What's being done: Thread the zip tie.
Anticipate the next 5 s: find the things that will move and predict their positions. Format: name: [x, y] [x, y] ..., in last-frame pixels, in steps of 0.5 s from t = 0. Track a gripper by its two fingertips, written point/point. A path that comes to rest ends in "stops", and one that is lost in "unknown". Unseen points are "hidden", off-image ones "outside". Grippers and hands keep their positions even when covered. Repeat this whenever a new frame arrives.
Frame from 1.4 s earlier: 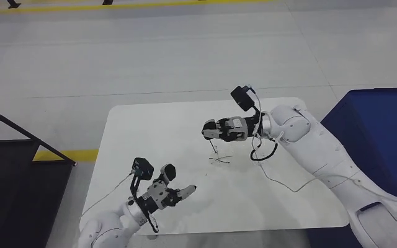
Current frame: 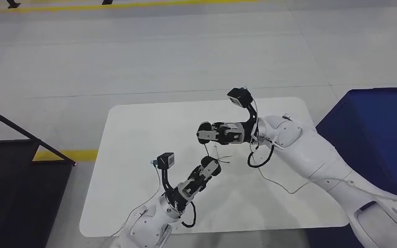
black zip tie: [205, 146] [204, 148] [203, 151] [210, 169] [214, 177] [217, 179] [218, 180] [218, 180] [215, 179] [216, 174] [219, 168]
robot's left gripper: [217, 159]/[217, 161] [211, 160]/[210, 160] [208, 160]/[208, 160] [210, 175]/[210, 175] [219, 194]/[219, 194] [215, 196]/[215, 196] [217, 188]/[216, 187] [216, 189]/[216, 189] [214, 186]/[214, 186] [218, 194]/[208, 179] [211, 178]/[194, 164]
robot's right gripper: [197, 135]/[197, 135] [198, 134]/[198, 134] [200, 139]/[198, 136] [228, 137]/[214, 135] [226, 165]/[216, 158] [236, 168]/[220, 170] [219, 178]/[214, 178] [217, 178]/[214, 178] [214, 179]/[213, 179] [215, 171]/[215, 171] [217, 167]/[217, 167]

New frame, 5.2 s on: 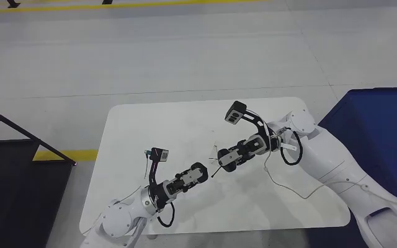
black zip tie: [221, 166] [220, 164] [220, 162] [219, 161] [218, 160] [217, 160] [217, 158] [217, 156] [218, 155] [220, 155] [213, 163]
robot's left gripper: [206, 169]/[200, 171] [211, 166]/[200, 167] [215, 165]/[211, 166] [213, 167]/[213, 167] [211, 165]/[211, 165] [213, 166]/[213, 166] [213, 168]/[213, 168] [212, 168]/[210, 167] [200, 164]/[183, 161] [201, 165]/[190, 151] [200, 164]/[189, 149]
robot's right gripper: [220, 164]/[219, 164] [216, 163]/[216, 164] [219, 159]/[218, 159] [217, 159]/[217, 159] [218, 162]/[213, 168] [214, 167]/[212, 170] [212, 167]/[211, 167] [209, 166]/[209, 166] [211, 160]/[211, 160] [219, 153]/[218, 153] [207, 179]/[207, 180]

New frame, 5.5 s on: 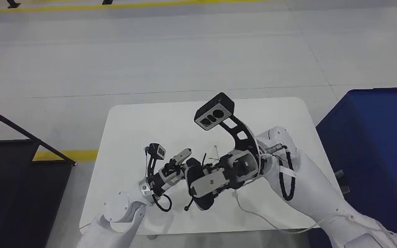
black zip tie: [196, 182] [185, 180] [197, 181] [213, 174] [215, 160] [210, 154] [192, 160] [185, 160] [219, 138] [253, 116] [274, 103]
robot's left gripper: [200, 164]/[189, 149] [200, 164]/[189, 149] [200, 164]/[189, 149] [200, 164]/[189, 149] [200, 164]/[189, 149] [200, 164]/[189, 149] [200, 164]/[189, 149] [200, 164]/[189, 149] [200, 164]/[189, 149] [200, 164]/[189, 149] [217, 151]/[246, 140]
robot's right gripper: [193, 193]/[192, 193] [170, 164]/[169, 165] [220, 158]/[219, 159] [213, 236]/[212, 235] [228, 220]/[226, 219] [190, 164]/[189, 165] [178, 172]/[177, 173] [171, 166]/[170, 167] [249, 101]/[248, 102] [269, 98]/[269, 98] [269, 98]/[269, 98]

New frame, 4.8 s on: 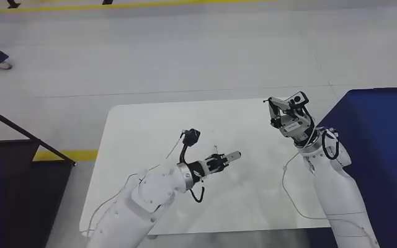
robot's left gripper: [219, 161]/[241, 153] [217, 153]/[245, 142] [220, 149]/[251, 144] [222, 149]/[258, 144] [224, 150]/[247, 148] [221, 151]/[229, 150] [219, 150]/[226, 150] [215, 150]/[223, 149] [215, 151]/[221, 151] [220, 147]/[224, 146] [210, 146]/[218, 145]

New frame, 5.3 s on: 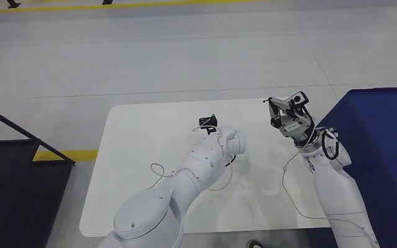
black zip tie: [274, 103] [274, 103] [274, 103] [274, 103] [291, 91] [297, 86] [288, 101] [278, 121] [269, 135] [263, 144] [267, 147]
black zip tie: hidden hidden hidden hidden hidden hidden hidden hidden [219, 110] [236, 122] [240, 128]
robot's left gripper: [206, 149]/[215, 147] [208, 151]/[214, 150] [214, 148]/[215, 148] [224, 143]/[225, 142] [232, 134]/[232, 134] [232, 123]/[232, 123] [218, 105]/[218, 104] [220, 105]/[220, 105] [208, 101]/[208, 101] [232, 115]/[232, 115] [231, 115]/[231, 115]
robot's right gripper: [269, 98]/[269, 98] [269, 98]/[269, 98] [269, 98]/[269, 98] [269, 98]/[269, 98] [280, 89]/[279, 89] [301, 75]/[300, 75] [296, 93]/[295, 94] [294, 95]/[293, 95] [263, 130]/[263, 131] [252, 143]/[252, 143] [255, 149]/[255, 150]

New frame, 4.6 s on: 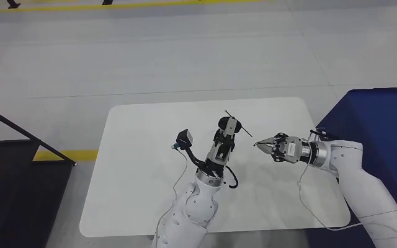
black zip tie: [265, 144] [267, 148] [269, 153] [271, 157] [271, 157] [271, 157] [271, 157] [271, 157] [270, 156] [273, 147] [279, 133]
black zip tie: [239, 123] [241, 129] [243, 134] [245, 139] [244, 142] [246, 142] [247, 144] [249, 144] [251, 147] [256, 139] [263, 123]
robot's left gripper: [234, 116]/[234, 116] [233, 116]/[233, 116] [235, 127]/[235, 127] [241, 131]/[241, 131] [239, 133]/[239, 133] [243, 133]/[243, 134] [244, 137]/[244, 137] [245, 136]/[245, 136] [249, 139]/[249, 139] [253, 142]/[253, 143] [228, 126]/[239, 148]
robot's right gripper: [255, 142]/[255, 142] [254, 151]/[254, 151] [258, 156]/[258, 157] [259, 156]/[259, 156] [259, 156]/[259, 156] [259, 156]/[259, 156] [259, 156]/[259, 156] [259, 156]/[259, 156] [259, 156]/[259, 156] [257, 154]/[257, 154] [273, 125]/[273, 125]

